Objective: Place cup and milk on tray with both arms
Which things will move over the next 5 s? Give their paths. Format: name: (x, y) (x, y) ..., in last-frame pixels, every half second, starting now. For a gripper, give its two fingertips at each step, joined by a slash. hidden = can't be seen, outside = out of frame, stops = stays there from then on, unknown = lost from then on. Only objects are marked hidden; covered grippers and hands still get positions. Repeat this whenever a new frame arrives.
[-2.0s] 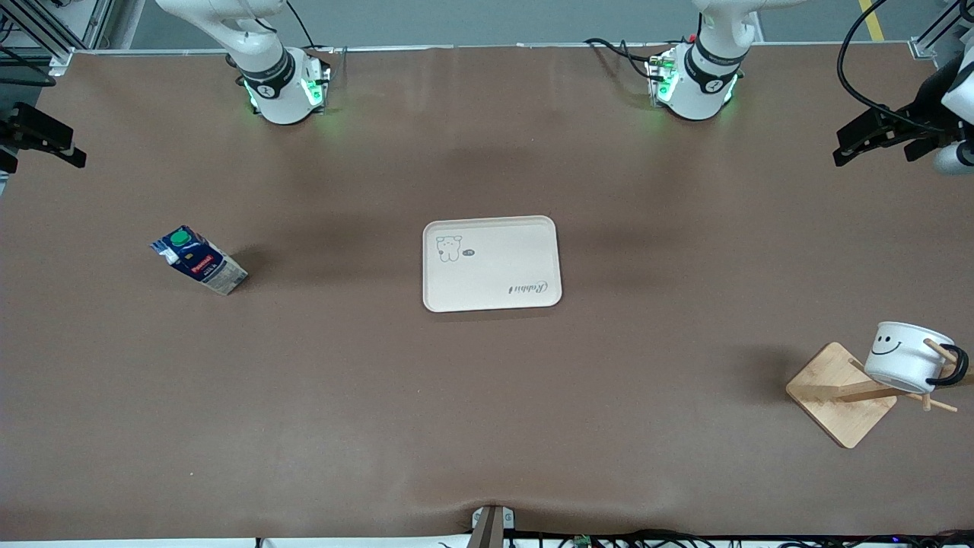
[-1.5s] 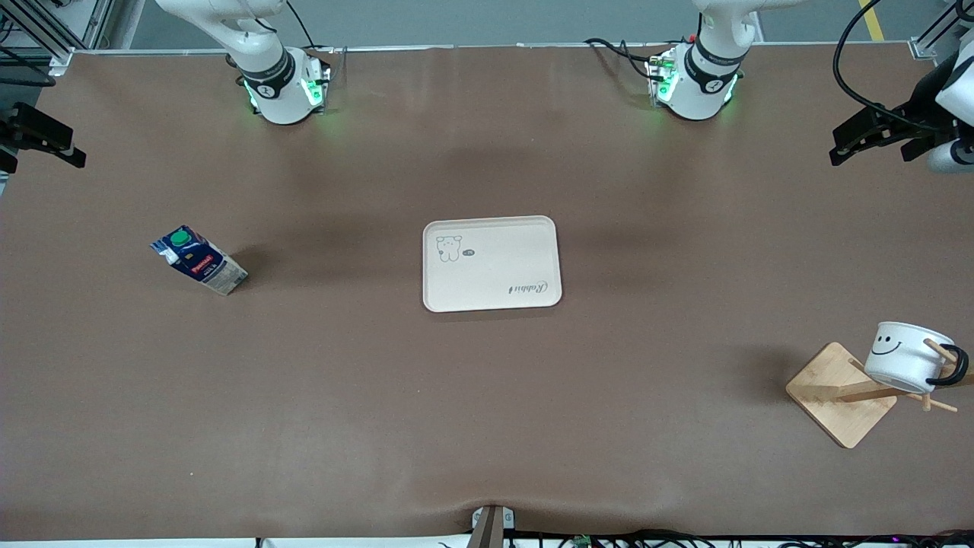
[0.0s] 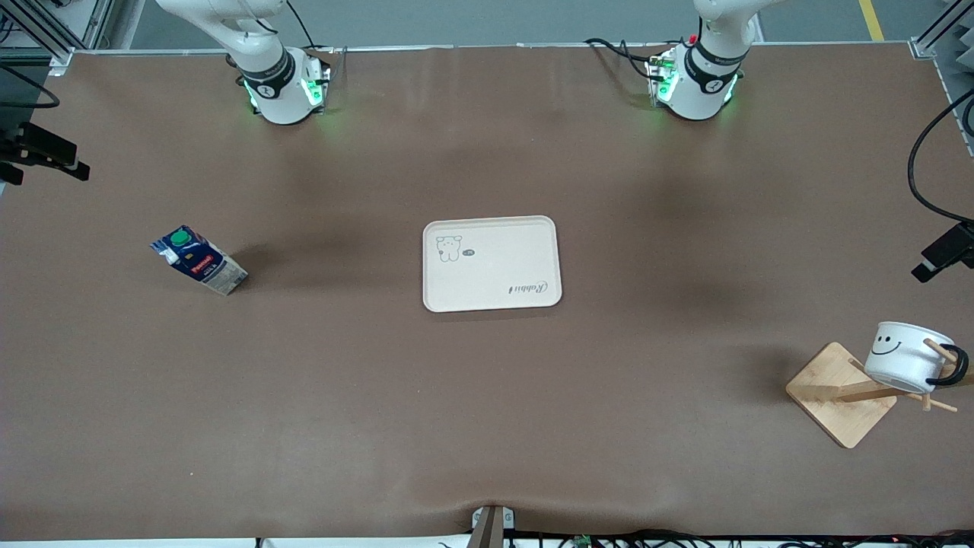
white smiley mug: (912, 356) (912, 356) (912, 356) (910, 361) (907, 361) (892, 344) (856, 312) (785, 291) (672, 267) (579, 243) (540, 236)
robot's left gripper: (924, 281)/(969, 268) (910, 309)/(947, 297) (893, 339)/(926, 330) (884, 349)/(898, 346) (881, 352)/(884, 351) (866, 333)/(870, 333) (838, 295)/(842, 295) (762, 276)/(766, 275) (654, 254)/(658, 253) (553, 225)/(557, 224) (511, 228)/(515, 226)
robot's right gripper: (24, 179)/(86, 175) (37, 195)/(96, 191) (33, 217)/(92, 215) (55, 239)/(107, 238) (56, 238)/(107, 237) (71, 238)/(119, 245) (81, 237)/(127, 253) (121, 252)/(160, 269) (139, 223)/(176, 248) (154, 237)/(189, 261) (171, 236)/(192, 249)

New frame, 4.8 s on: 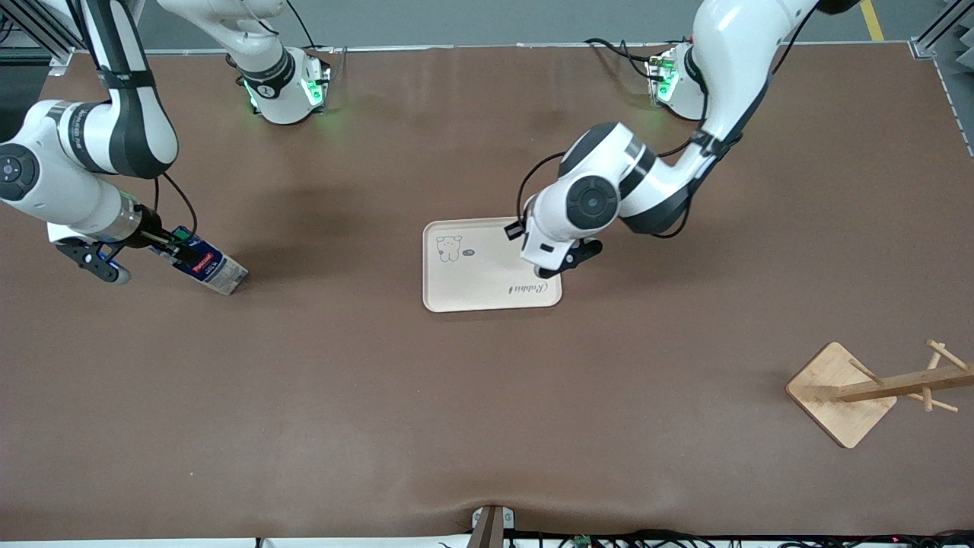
blue milk carton: (201, 260) (196, 251) (196, 251) (207, 246) (261, 230) (330, 227) (397, 230) (451, 233) (460, 233) stops
robot's left gripper: (523, 225)/(527, 223) (511, 235)/(514, 233) (514, 237)/(518, 236) (511, 237)/(520, 233) (502, 260)/(537, 243) (587, 291)/(633, 271) (739, 297)/(795, 282) (803, 258)/(868, 242) (812, 226)/(882, 209) (840, 205)/(910, 191) (855, 184)/(926, 172)
robot's right gripper: (167, 238)/(194, 256) (162, 230)/(186, 242) (136, 229)/(159, 240) (163, 228)/(184, 238) (225, 213)/(251, 219) (299, 203)/(325, 208) (387, 216)/(411, 220) (429, 221)/(452, 224) (428, 220)/(465, 225) (375, 218)/(424, 229) (269, 224)/(320, 246)

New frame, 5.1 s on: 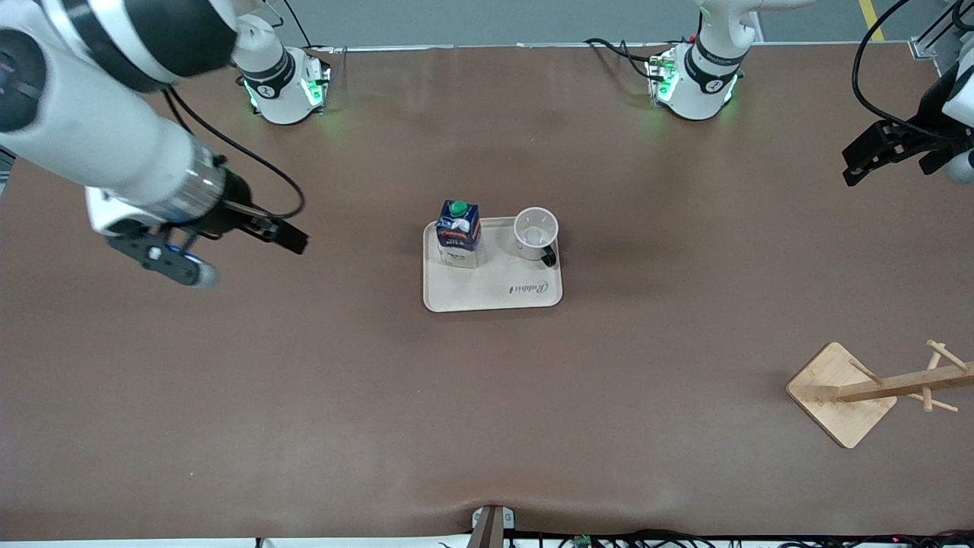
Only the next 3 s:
robot's left gripper: (852, 182)/(923, 171) (840, 184)/(909, 175) (820, 186)/(885, 179) (820, 189)/(885, 183) (828, 189)/(893, 183) (827, 183)/(893, 177) (829, 180)/(896, 174)
robot's right gripper: (251, 222)/(301, 246) (164, 215)/(223, 231) (74, 211)/(136, 216) (19, 191)/(80, 199) (28, 193)/(91, 198) stops

